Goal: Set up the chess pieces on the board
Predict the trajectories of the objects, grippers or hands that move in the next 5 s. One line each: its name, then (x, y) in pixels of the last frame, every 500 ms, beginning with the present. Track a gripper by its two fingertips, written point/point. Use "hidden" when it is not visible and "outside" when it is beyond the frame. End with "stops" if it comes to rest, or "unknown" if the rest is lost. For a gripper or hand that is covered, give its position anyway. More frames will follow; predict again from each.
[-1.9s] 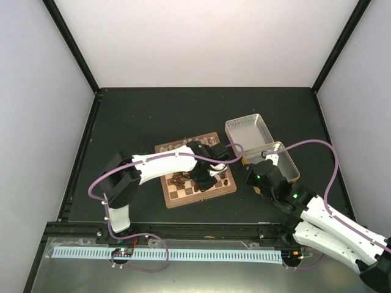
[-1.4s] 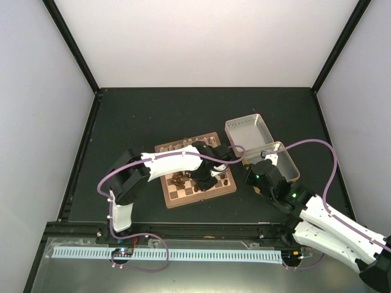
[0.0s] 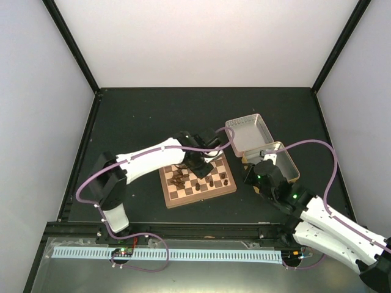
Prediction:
dark chess knight: hidden hidden (193, 139) (192, 140) (193, 145) (196, 151) (199, 156) (201, 162) hidden hidden hidden
left gripper: (205, 175)/(210, 171) (194, 152)/(196, 148) (192, 143)/(193, 139) (191, 144)/(191, 140) (193, 145)/(193, 141) (196, 150)/(197, 146) (198, 156)/(200, 152) (200, 162)/(203, 158) (216, 182)/(220, 178) (218, 185)/(222, 182) (218, 185)/(222, 182)
right gripper: (244, 181)/(247, 166) (221, 178)/(215, 164) (190, 155)/(199, 147) (188, 150)/(195, 143) (190, 153)/(195, 147) (198, 157)/(201, 150) (210, 159)/(209, 150) (222, 162)/(217, 150) (246, 159)/(247, 145) (249, 159)/(251, 145) (249, 159)/(251, 146)

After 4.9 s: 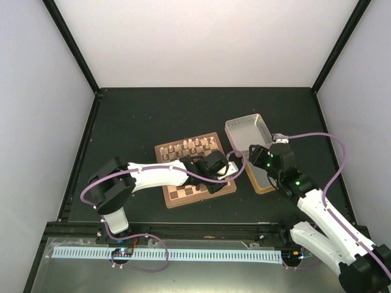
left gripper: (218, 185)/(222, 182) (217, 185)/(222, 182) (216, 182)/(221, 178) (211, 168)/(215, 163) (169, 162)/(172, 152) (154, 171)/(157, 158) (149, 174)/(153, 162) (149, 174)/(153, 162) (150, 174)/(153, 162) stops
right gripper: (249, 159)/(251, 145) (248, 159)/(250, 146) (247, 159)/(248, 146) (243, 160)/(239, 148) (211, 156)/(209, 147) (199, 167)/(202, 163) (195, 171)/(201, 169) (194, 170)/(197, 168) (200, 168)/(203, 166) (210, 170)/(213, 169) (213, 174)/(216, 173)

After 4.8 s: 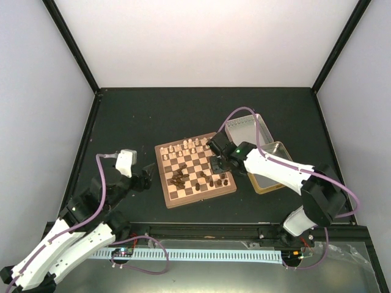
dark chess pawn: (203, 175) (203, 175) (203, 175) (203, 175) (203, 175) hidden hidden (178, 154) hidden hidden hidden
left gripper: (152, 175)/(155, 163) (153, 175)/(157, 163) (153, 175)/(157, 163) (152, 175)/(156, 164) (152, 175)/(156, 164) (153, 175)/(158, 165) (161, 177)/(165, 168) (169, 179)/(172, 171) (172, 177)/(173, 169) stops
right gripper: (214, 173)/(217, 172) (212, 177)/(215, 176) (213, 178)/(216, 177) (210, 178)/(216, 176) (205, 176)/(210, 174) (199, 175)/(203, 173) (191, 167)/(194, 164) (183, 160)/(184, 156) (185, 160)/(185, 156) (193, 166)/(194, 162) (198, 172)/(201, 169)

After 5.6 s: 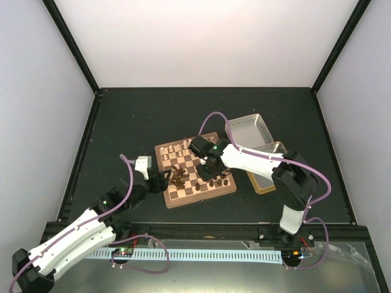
right gripper: (205, 179)/(209, 178) (201, 178)/(206, 176) (198, 176)/(203, 174) (188, 176)/(194, 173) (178, 176)/(184, 173) (177, 175)/(182, 173) (177, 175)/(181, 173) (184, 177)/(188, 175) (193, 181)/(197, 179) stops

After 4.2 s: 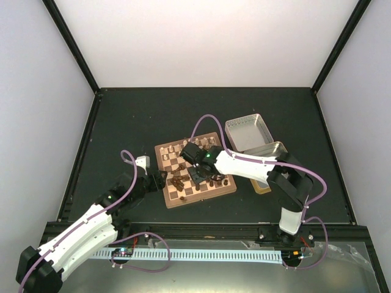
left gripper: (166, 177)/(167, 172) (166, 177)/(167, 172) (166, 177)/(168, 172) (163, 173)/(164, 167) (162, 172)/(162, 165) (161, 171)/(162, 165) (161, 171)/(161, 165) (161, 171)/(162, 165) (166, 172)/(167, 167) (178, 174)/(179, 169) (178, 173)/(179, 168)
right gripper: (195, 183)/(199, 180) (194, 181)/(199, 178) (193, 184)/(198, 181) (190, 218)/(197, 218) (188, 234)/(196, 234) (188, 239)/(196, 239) (189, 240)/(195, 240) (190, 236)/(194, 236) (188, 209)/(191, 209) (183, 177)/(184, 173) (181, 176)/(183, 172)

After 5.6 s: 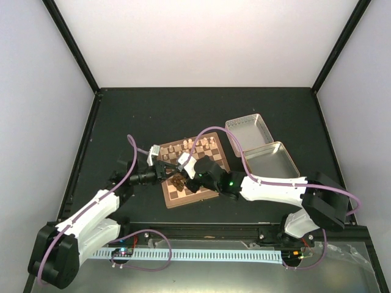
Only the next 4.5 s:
dark chess pawn: hidden (177, 167) (188, 171) hidden hidden hidden hidden hidden (201, 180) (201, 180)
left gripper: (178, 172)/(178, 166) (177, 170)/(177, 166) (187, 173)/(187, 169) (196, 178)/(198, 174) (199, 180)/(201, 177) (199, 181)/(203, 178) (199, 182)/(204, 178) (192, 174)/(195, 169) (171, 169)/(172, 162) (160, 171)/(161, 164)
right gripper: (180, 174)/(182, 170) (184, 162)/(194, 154) (203, 162)/(202, 150) (215, 164)/(209, 150) (217, 164)/(212, 150) (217, 164)/(212, 150) (218, 164)/(212, 150) (215, 164)/(208, 150) (200, 166)/(194, 156) (185, 176)/(181, 169)

